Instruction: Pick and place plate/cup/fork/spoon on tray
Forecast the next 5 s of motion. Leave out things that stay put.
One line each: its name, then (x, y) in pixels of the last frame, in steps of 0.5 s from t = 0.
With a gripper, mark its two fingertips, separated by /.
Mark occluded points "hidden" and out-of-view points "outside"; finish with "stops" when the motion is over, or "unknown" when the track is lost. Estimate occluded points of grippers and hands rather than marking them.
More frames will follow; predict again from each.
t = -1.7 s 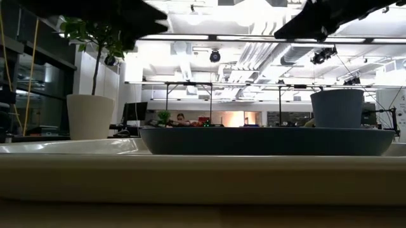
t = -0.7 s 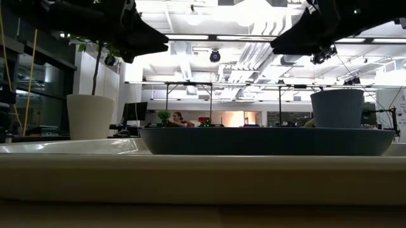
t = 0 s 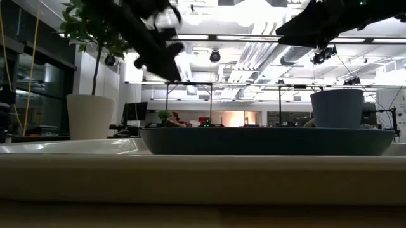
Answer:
spoon with yellow handle: hidden hidden hidden hidden hidden (160, 124) (142, 109) (111, 86) (108, 119) (114, 139) (115, 145)
robot's left gripper: (176, 71)/(181, 71) (166, 122)/(169, 121) (159, 124)/(164, 124) (154, 132)/(160, 133) (155, 134)/(158, 135) (160, 124)/(160, 124) (167, 93)/(168, 93) (127, 80)/(127, 80) (122, 84)/(123, 83) (119, 121)/(120, 120) (121, 125)/(127, 119)

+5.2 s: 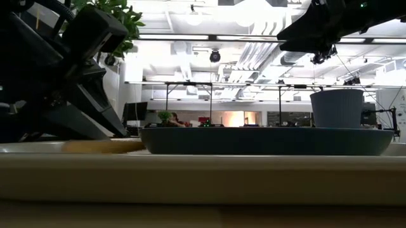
robot's left gripper: (120, 126)/(128, 117) (129, 124)/(137, 117) (154, 82)/(160, 77) (175, 27)/(176, 24) (155, 16)/(154, 12) (143, 21)/(141, 17) (146, 20)/(140, 5) (39, 61)/(17, 21) outside outside outside

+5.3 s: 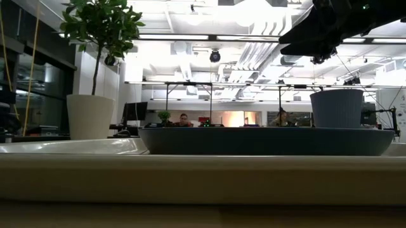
fork with pink handle: hidden hidden hidden (80, 42) (193, 44) (181, 54) (169, 64) (157, 73) (86, 106) (93, 122) (101, 138)
robot's left gripper: outside outside outside outside (205, 3)/(205, 3) outside outside (180, 38)/(180, 37) (129, 61)/(129, 61) (135, 118)/(135, 118) (125, 127)/(131, 123)

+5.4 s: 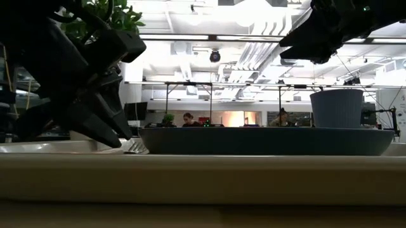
robot's left gripper: (127, 126)/(134, 121) (156, 35)/(160, 26) (148, 7)/(148, 7) (144, 20)/(144, 20) outside (119, 1)/(119, 1) (102, 15)/(102, 15) (98, 7)/(98, 7) (98, 15)/(98, 15) stops
robot's right gripper: (280, 45)/(281, 55) (280, 43)/(280, 54) (278, 40)/(279, 48) (300, 40)/(300, 40) (305, 38)/(305, 38) (306, 40)/(306, 40) (308, 43)/(308, 43) (307, 43)/(307, 43) (307, 43)/(307, 43) (307, 43)/(307, 43) (317, 39)/(317, 39)

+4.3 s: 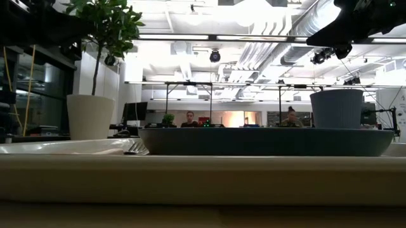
robot's left gripper: (98, 12)/(98, 12) (97, 11)/(97, 11) (97, 13)/(97, 13) (97, 19)/(97, 19) (100, 20)/(100, 20) (101, 29)/(101, 29) stops
robot's right gripper: (307, 43)/(307, 43) (310, 43)/(310, 43) (320, 34)/(320, 34) (320, 33)/(320, 33) (320, 33)/(320, 33) (328, 44)/(328, 44) (321, 50)/(321, 50) (318, 58)/(318, 58) stops

